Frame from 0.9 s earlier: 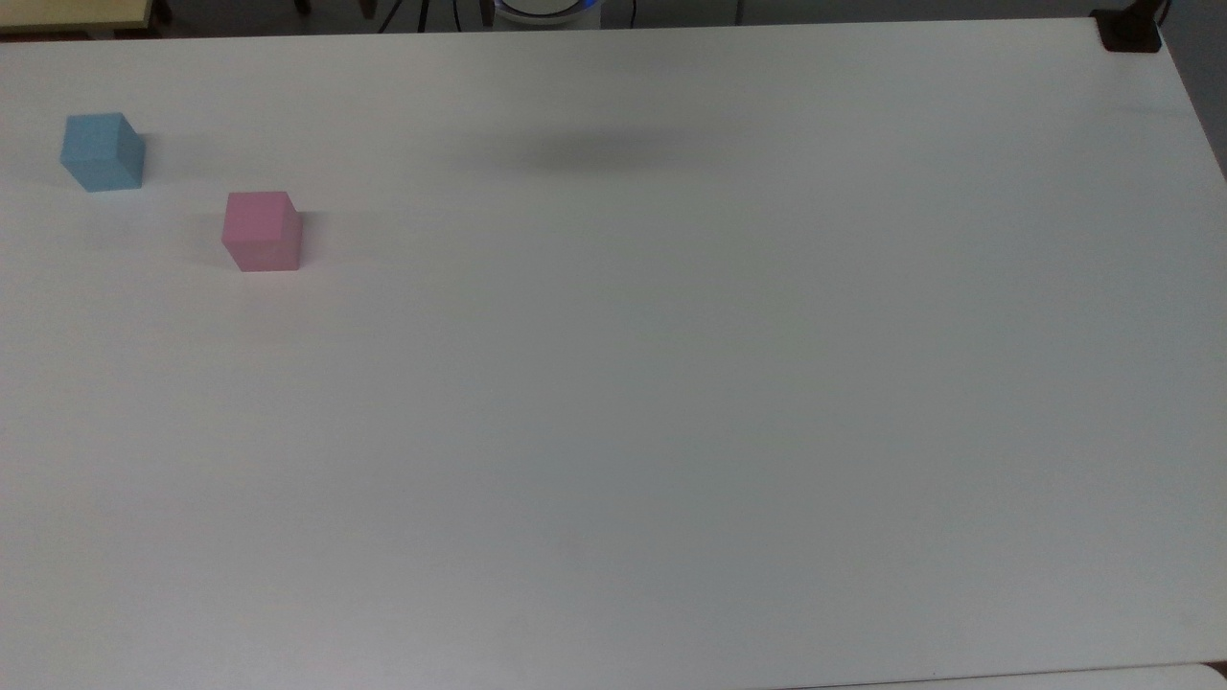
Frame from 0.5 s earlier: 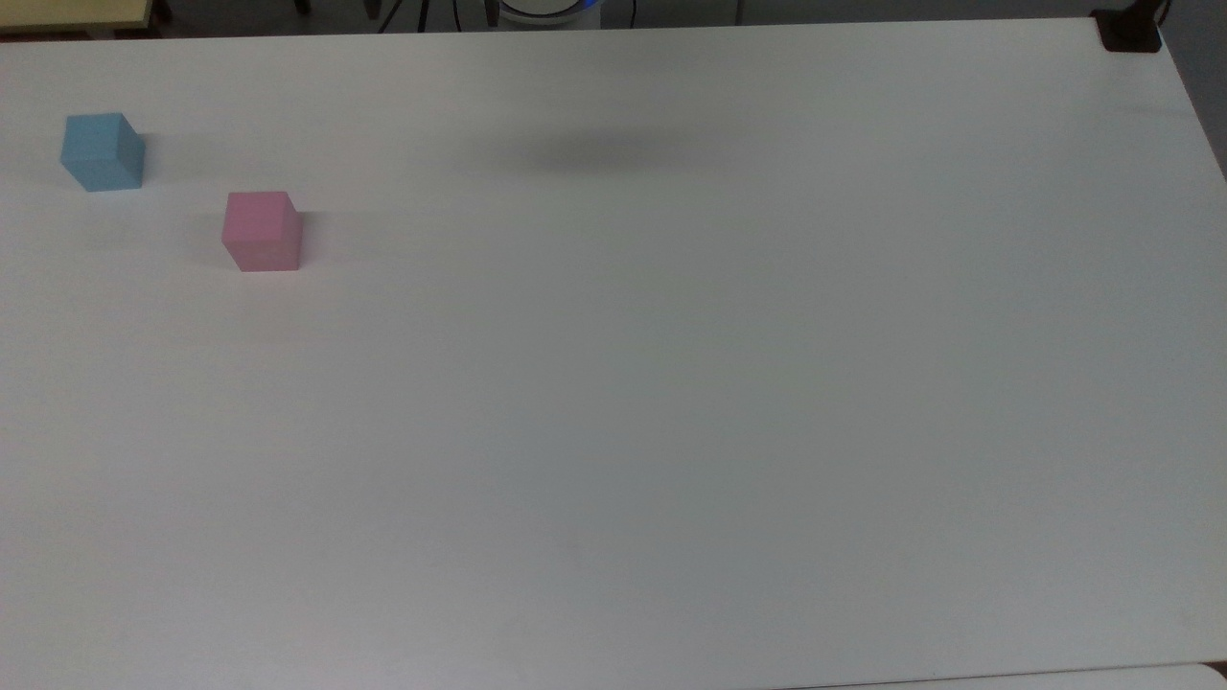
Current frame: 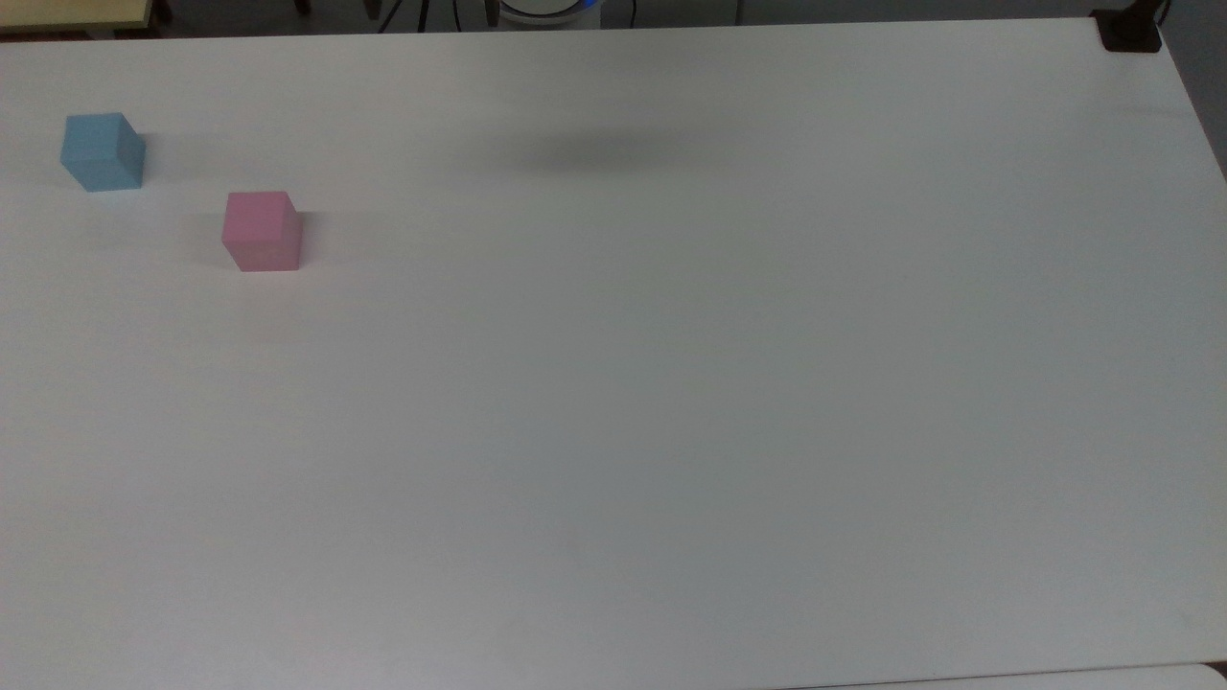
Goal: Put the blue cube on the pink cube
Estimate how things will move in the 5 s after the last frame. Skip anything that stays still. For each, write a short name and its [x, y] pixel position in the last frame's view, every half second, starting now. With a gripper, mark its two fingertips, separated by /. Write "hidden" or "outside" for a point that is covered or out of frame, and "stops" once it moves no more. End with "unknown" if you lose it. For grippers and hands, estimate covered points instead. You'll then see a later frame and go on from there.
blue cube: [104, 151] [104, 151] [104, 151] [104, 151] [104, 151] [104, 151] [104, 151] [105, 151] [108, 123] [145, 120] [206, 154]
gripper: [375, 15]/[481, 22] [370, 15]/[476, 22] outside outside/[200, 5] [70, 49]/[157, 32] [67, 116]/[152, 102] [50, 132]/[134, 124] [65, 157]/[140, 152] [90, 142]/[139, 135] [110, 114]/[161, 111] [186, 161]/[239, 162]

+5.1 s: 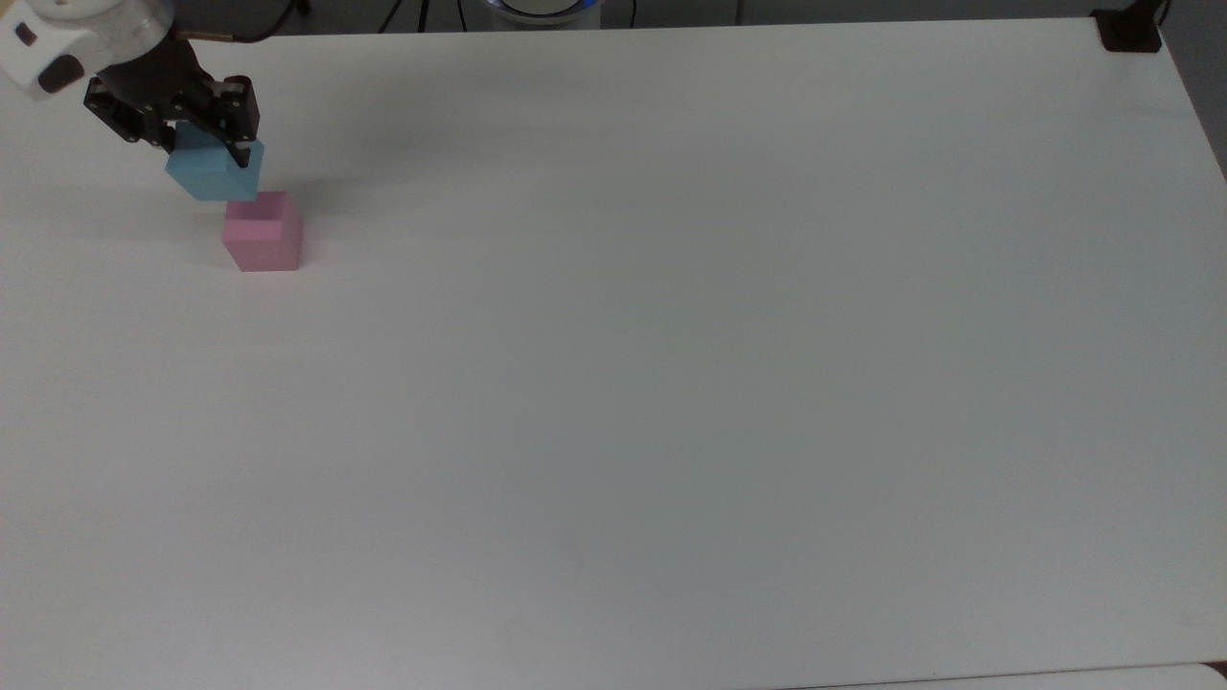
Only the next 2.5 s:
blue cube: [215, 159] [211, 179] [232, 191] [244, 195] stops
gripper: [187, 163]/[240, 164] [182, 182]/[236, 184] [208, 197]/[260, 198] [193, 194]/[278, 195] [182, 170]/[270, 171] [178, 20]/[269, 36]

